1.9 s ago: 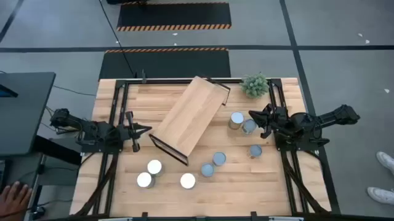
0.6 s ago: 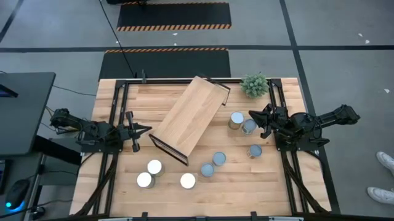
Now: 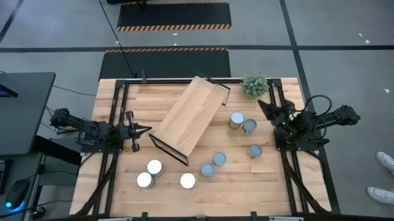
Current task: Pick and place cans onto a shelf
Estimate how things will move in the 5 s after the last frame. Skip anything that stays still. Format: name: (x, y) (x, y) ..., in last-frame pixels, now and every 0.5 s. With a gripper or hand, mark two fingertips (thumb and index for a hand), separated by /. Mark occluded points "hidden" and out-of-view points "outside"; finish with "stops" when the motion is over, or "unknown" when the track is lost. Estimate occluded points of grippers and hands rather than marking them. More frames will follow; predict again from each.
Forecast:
robot's left gripper: (152, 128)/(152, 128) (139, 113)/(139, 113) (136, 108)/(136, 108) (134, 108)/(134, 109) (146, 151)/(144, 154) (145, 171)/(148, 179) (129, 186)/(132, 196) (130, 182)/(136, 195) (140, 176)/(147, 188) (143, 177)/(152, 187) (145, 175)/(153, 185)
robot's right gripper: (259, 100)/(259, 99) (271, 91)/(270, 91) (273, 88)/(273, 88) (267, 84)/(267, 83) (253, 85)/(253, 85) (240, 93)/(240, 92) stops

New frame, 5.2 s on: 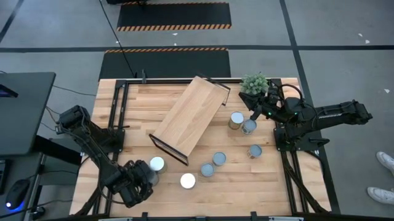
tall can with blue and yellow label: (150, 179) (155, 170) (160, 162) (170, 136) (181, 110) (191, 92) (195, 84) (195, 82) stops
robot's left gripper: (145, 175)/(152, 185) (143, 178)/(148, 190) (154, 161)/(156, 170) (166, 129)/(168, 139) (177, 104)/(181, 113) (187, 84)/(191, 94) (191, 76)/(194, 87) (191, 75)/(193, 86) (193, 77)/(194, 88) stops

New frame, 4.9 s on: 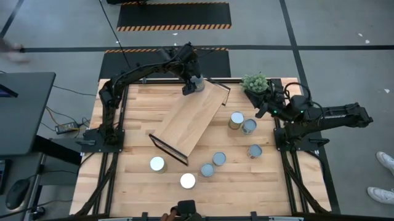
human hand on the left: (177, 219)/(174, 210) (177, 219)/(174, 211) (177, 219)/(173, 211) (176, 219)/(172, 213) (176, 218)/(174, 208) (176, 218)/(175, 204) (176, 217)/(175, 202) (175, 217)/(174, 202) outside outside outside
robot's left gripper: (194, 76)/(196, 88) (194, 76)/(196, 88) (194, 76)/(196, 87) (193, 76)/(197, 86) (193, 75)/(197, 86) (194, 76)/(197, 87) (194, 74)/(198, 87) (192, 72)/(197, 86) (191, 71)/(196, 84) (184, 68)/(191, 81) (190, 82)/(194, 96)

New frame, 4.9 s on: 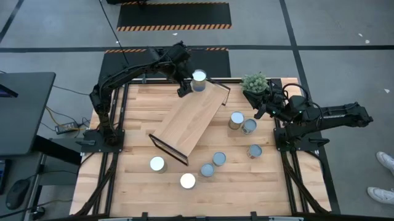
robot's left gripper: (188, 79)/(193, 93) (194, 83)/(194, 100) (201, 73)/(205, 87) (201, 73)/(204, 85) (200, 80)/(200, 89) (196, 81)/(195, 90) (182, 81)/(184, 89) (188, 74)/(190, 82) (182, 65)/(185, 73) (190, 91)/(191, 98) (193, 86)/(193, 93)

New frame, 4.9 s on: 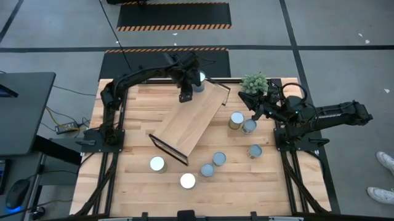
human hand on the left: outside (176, 219)/(172, 210) outside outside (166, 218)/(161, 211) (168, 216)/(163, 208) (171, 213)/(166, 205) (171, 212)/(166, 203) (171, 212)/(166, 204) stops
robot's left gripper: (192, 88)/(192, 95) (192, 76)/(193, 83) (190, 85)/(191, 92) (187, 80)/(187, 87) (186, 77)/(187, 83) (187, 60)/(189, 66) (191, 68)/(193, 74) (189, 72)/(191, 78) (189, 67)/(191, 73) (192, 72)/(194, 78) (188, 73)/(190, 79)
robot's right gripper: (239, 93)/(239, 92) (239, 93)/(239, 92) (239, 93)/(239, 92) (239, 93)/(239, 92) (228, 88)/(228, 88) (215, 79)/(216, 77) (208, 77)/(210, 75) (208, 72)/(209, 71) (209, 80)/(210, 79) (210, 77)/(210, 76) (211, 80)/(211, 79)

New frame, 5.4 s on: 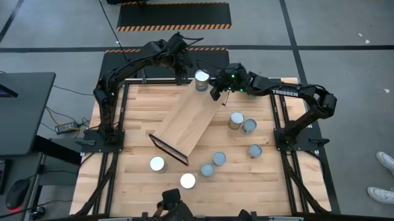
tall can with yellowish label: (236, 120) (236, 120) (236, 120) (236, 120) (236, 120) (236, 120) (236, 120) (236, 120) (236, 120) (235, 119) (233, 112)
robot's left gripper: (185, 68)/(187, 75) (186, 67)/(188, 74) (186, 66)/(188, 73) (189, 67)/(191, 73) (185, 68)/(187, 75) (177, 85)/(178, 92) (171, 81)/(173, 88) (166, 76)/(168, 83) stops
robot's right gripper: (209, 82)/(210, 81) (206, 77)/(207, 76) (206, 75)/(206, 75) (210, 77)/(211, 77) (219, 86)/(219, 86) (230, 109)/(231, 106) (235, 128)/(237, 114) (233, 124)/(235, 110) (233, 125)/(235, 112) (235, 126)/(235, 115) (236, 118)/(235, 106)

